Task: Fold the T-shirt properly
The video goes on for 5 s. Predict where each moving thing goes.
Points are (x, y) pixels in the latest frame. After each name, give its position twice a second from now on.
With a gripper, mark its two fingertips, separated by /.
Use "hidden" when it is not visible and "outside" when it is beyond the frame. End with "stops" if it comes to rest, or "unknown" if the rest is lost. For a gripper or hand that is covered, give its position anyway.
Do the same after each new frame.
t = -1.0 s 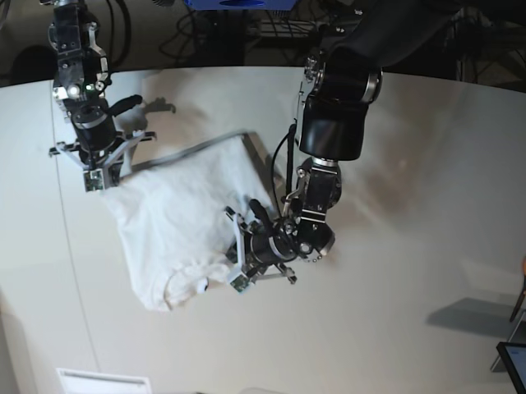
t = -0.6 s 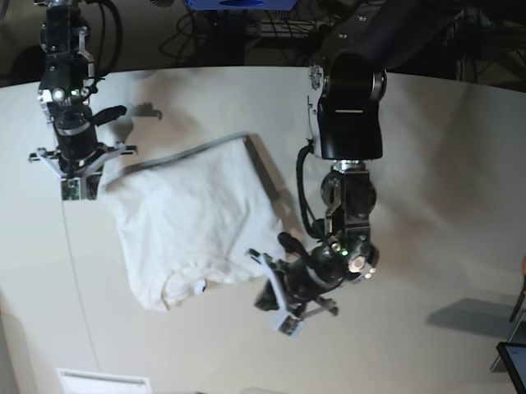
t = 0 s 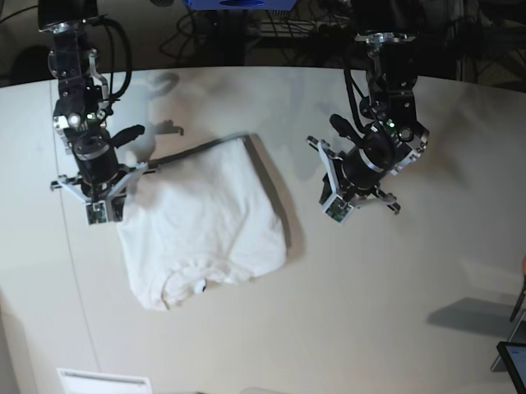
robot's left gripper: (326, 196)/(326, 196) (342, 176)/(342, 176) (281, 192)/(281, 192) (266, 217)/(266, 217) (246, 234)/(246, 234) (282, 244)/(281, 244) (337, 182)/(337, 182) (340, 130)/(340, 130) (335, 79)/(335, 79) (310, 3)/(310, 3) (300, 13)/(300, 13)
robot's right gripper: (126, 216)/(126, 216) (130, 188)/(130, 188) (128, 200)/(127, 200) (134, 177)/(133, 177) (149, 157)/(149, 157) (139, 165)/(138, 165) (137, 177)/(136, 178) (110, 119)/(110, 120) (93, 57)/(92, 58) outside (152, 17)/(152, 18)

